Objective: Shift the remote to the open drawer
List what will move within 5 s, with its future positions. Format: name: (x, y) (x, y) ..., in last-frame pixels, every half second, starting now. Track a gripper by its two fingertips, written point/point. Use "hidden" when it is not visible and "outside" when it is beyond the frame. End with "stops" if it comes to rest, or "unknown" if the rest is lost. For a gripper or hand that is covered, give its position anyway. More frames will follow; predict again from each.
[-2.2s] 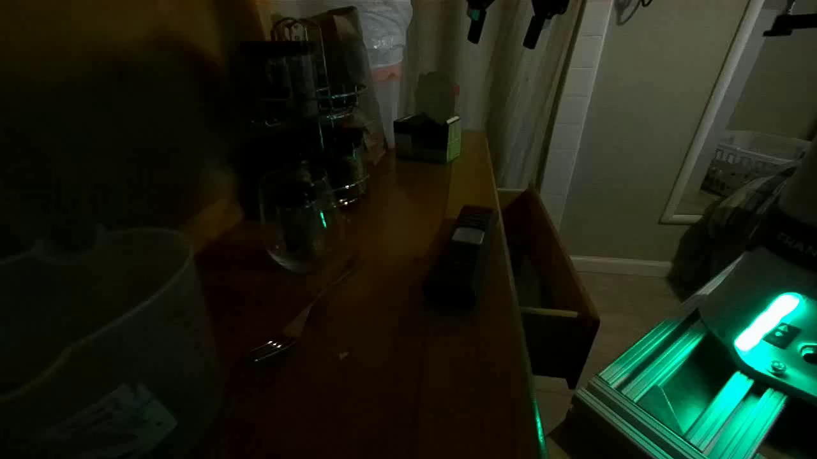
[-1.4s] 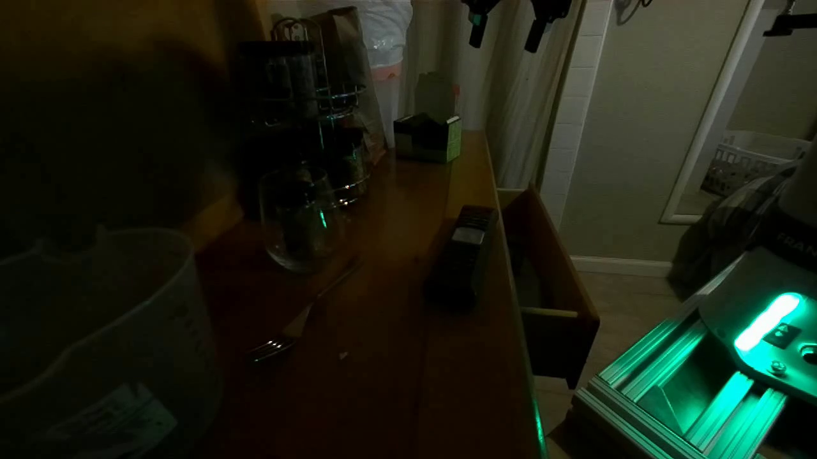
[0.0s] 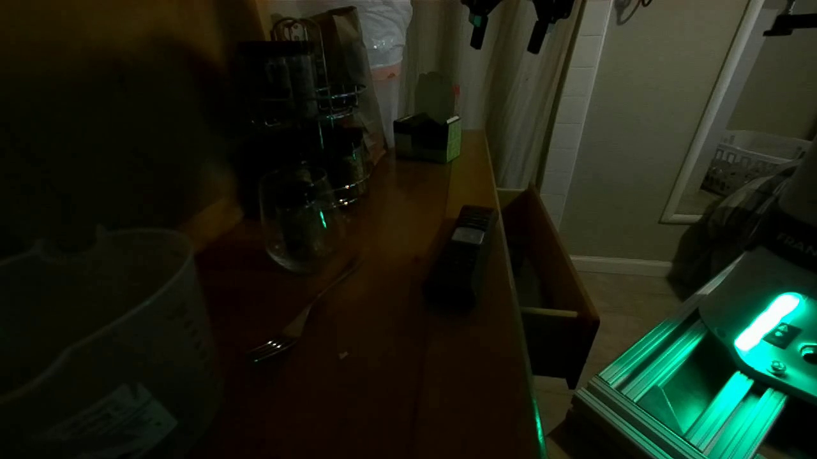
gripper: (529, 51)/(477, 47) (557, 88)/(493, 98) (559, 103)/(484, 104) (569, 117)/(483, 126) (516, 170)/(416, 165) (472, 235)/(387, 222) (495, 211)/(426, 205) (498, 205)/(431, 199) (495, 202)/(429, 194) (496, 192)/(433, 183) (515, 202)/(451, 198)

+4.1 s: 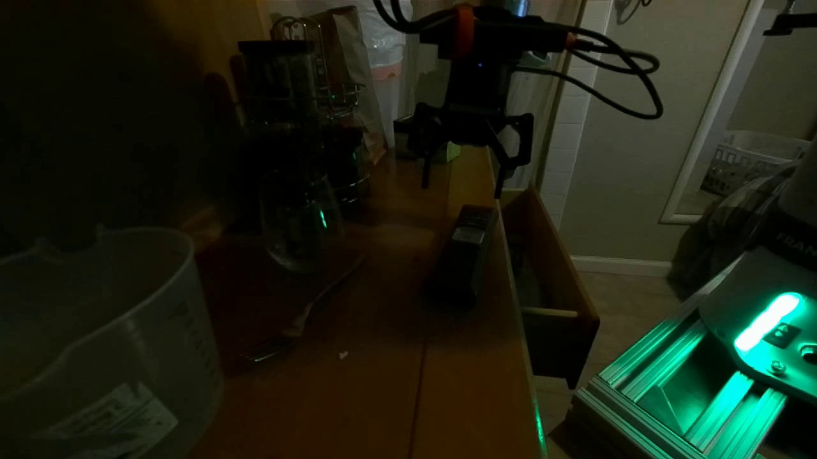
black remote control: (461, 254) (461, 254) (461, 254) (461, 254) (456, 254) (447, 251) (454, 235) (452, 206) stops
gripper: (494, 198)/(430, 189) (500, 195)/(436, 186) (513, 205)/(449, 201) (506, 225)/(442, 221) (493, 233)/(433, 226) (469, 232)/(431, 226) (475, 215)/(439, 213) (477, 175)/(445, 176) (475, 181)/(437, 184) (484, 193)/(436, 197) (466, 199)/(436, 198)

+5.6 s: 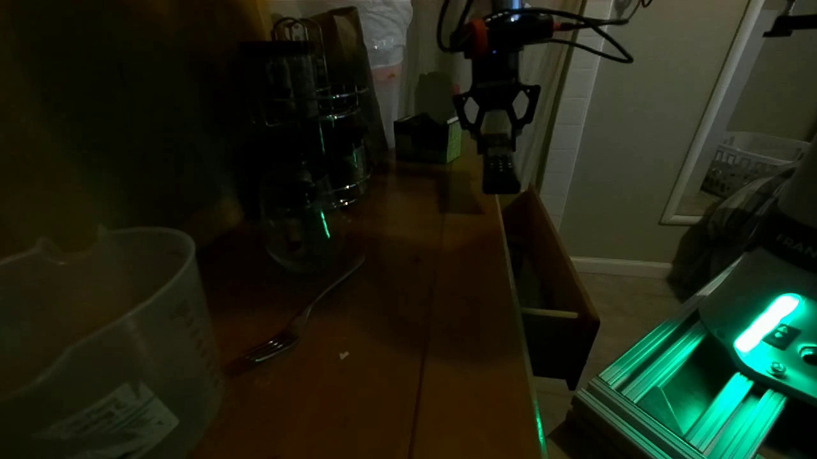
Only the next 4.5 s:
black remote control: (499, 166) (569, 163) (600, 199) (586, 207) (564, 220) (543, 238) (536, 247) (532, 254) (528, 270) (525, 281)
gripper: (511, 150)/(481, 153) (570, 149)/(541, 155) (596, 188)/(564, 192) (581, 196)/(551, 198) (563, 215)/(536, 214) (546, 225)/(520, 223) (553, 234)/(526, 235) (548, 239)/(521, 240) (547, 248)/(520, 251) (560, 235)/(514, 240)

